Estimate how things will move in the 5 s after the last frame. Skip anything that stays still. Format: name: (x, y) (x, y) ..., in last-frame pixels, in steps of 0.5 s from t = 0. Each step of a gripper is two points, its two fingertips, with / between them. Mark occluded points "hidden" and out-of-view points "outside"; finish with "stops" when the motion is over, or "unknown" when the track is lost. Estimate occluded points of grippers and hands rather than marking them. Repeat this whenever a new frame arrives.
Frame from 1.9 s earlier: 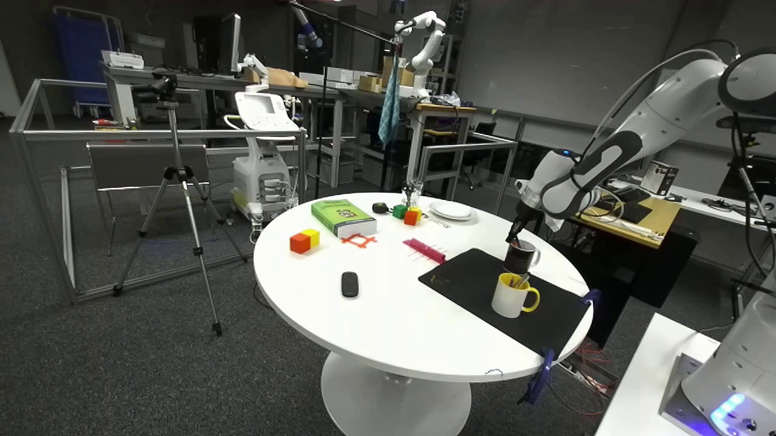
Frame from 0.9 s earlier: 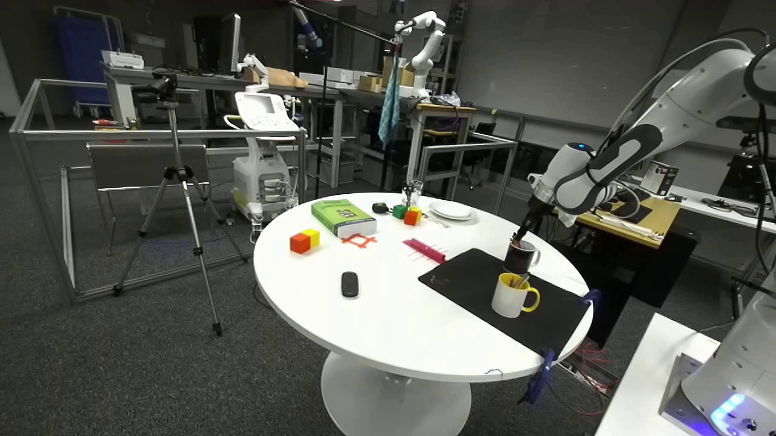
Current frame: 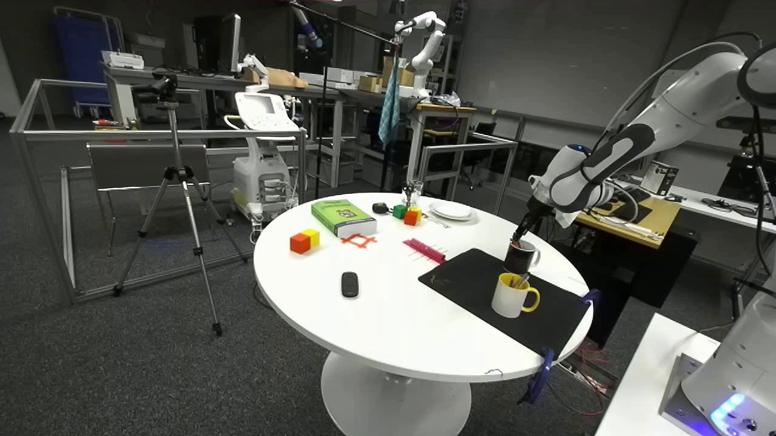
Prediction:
orange pen: (519, 253) (519, 253) (519, 253) (519, 253) (520, 249) (521, 239) (520, 227) (509, 231) (498, 236) (498, 239) (517, 242)
gripper: (521, 233)/(515, 240) (517, 233)/(511, 239) (512, 236)/(511, 237) (512, 236)/(511, 237) (512, 232)/(511, 233) (516, 223)/(515, 224) (515, 206)/(514, 207) (498, 205)/(497, 206) (488, 210)/(487, 211) (495, 224)/(494, 224) (517, 213)/(516, 214)

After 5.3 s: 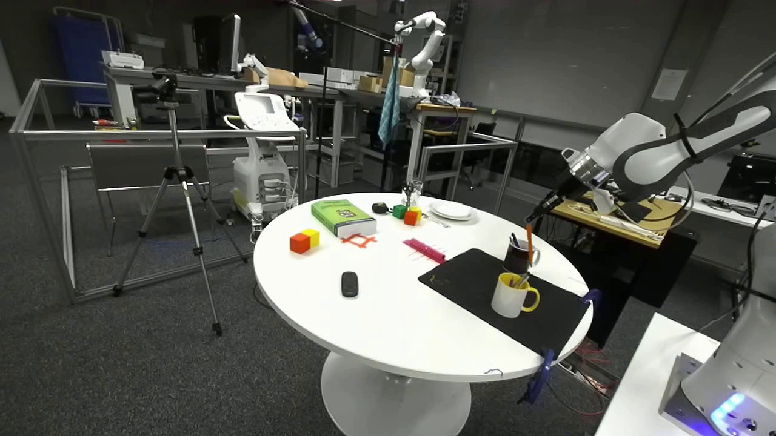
orange pen: (530, 243) (524, 247) (519, 251) (515, 257) (511, 263) (513, 273) (509, 287) stops
gripper: (526, 221)/(525, 221) (521, 230)/(520, 231) (514, 228)/(513, 228) (507, 231)/(506, 231) (503, 241)/(503, 241) (506, 252)/(505, 253) (508, 253)/(506, 259) (507, 231)/(502, 239) (517, 223)/(509, 230) (535, 218)/(528, 228) (539, 218)/(534, 230)

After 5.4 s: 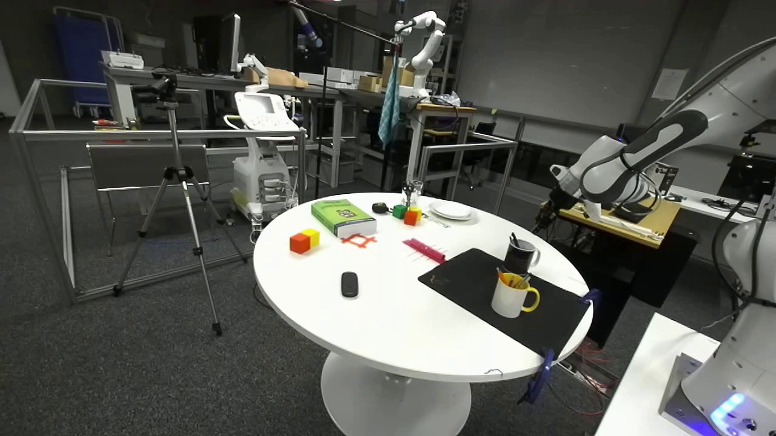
gripper: (537, 221)/(533, 233) (532, 219)/(530, 233) (532, 222)/(531, 236) (532, 224)/(531, 237) (530, 221)/(529, 234) (528, 218)/(527, 231) (527, 223)/(527, 236) (525, 225)/(523, 237) (524, 228)/(522, 240) stops

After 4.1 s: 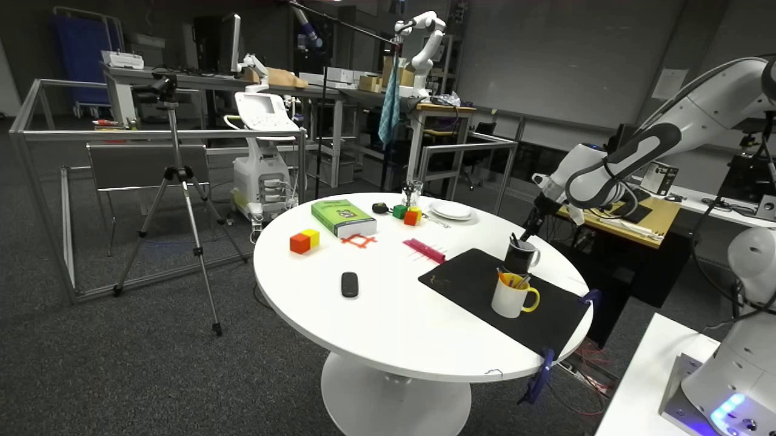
gripper: (524, 228)/(522, 240) (522, 228)/(521, 240) (523, 231)/(521, 243) (523, 228)/(520, 240) (523, 225)/(520, 236) (524, 230)/(522, 242) (521, 228)/(518, 239) (517, 228)/(513, 238) (512, 232)/(510, 243) (508, 234)/(507, 244) (504, 237)/(504, 240)

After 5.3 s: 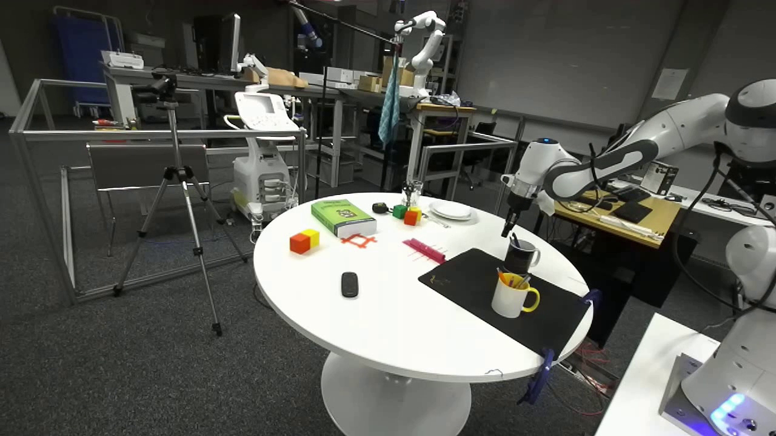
black pen: (519, 249) (519, 249) (519, 249) (519, 249) (519, 249) (517, 244) (518, 235) (515, 218) (516, 211) (514, 220) (511, 233)
gripper: (503, 237)/(503, 237) (506, 231)/(505, 239) (510, 233)/(509, 242) (510, 238)/(510, 240) (509, 238)/(509, 239) (510, 229)/(510, 230) (514, 219)/(514, 220) (515, 202)/(515, 202) (520, 193)/(520, 193) (516, 199)/(517, 200) (512, 215)/(512, 215)

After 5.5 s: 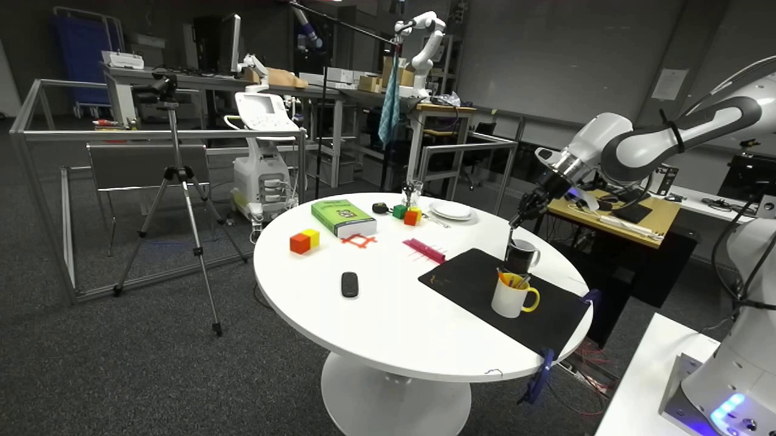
black pen: (508, 246) (512, 260) (516, 272) (512, 285) stops
gripper: (510, 226)/(511, 227) (512, 238)/(513, 239) (516, 254)/(516, 255) (513, 266)/(514, 267) (505, 257)/(513, 266) (502, 236)/(512, 248) (512, 227)/(518, 241) (523, 225)/(527, 239) (519, 226)/(520, 238) stops

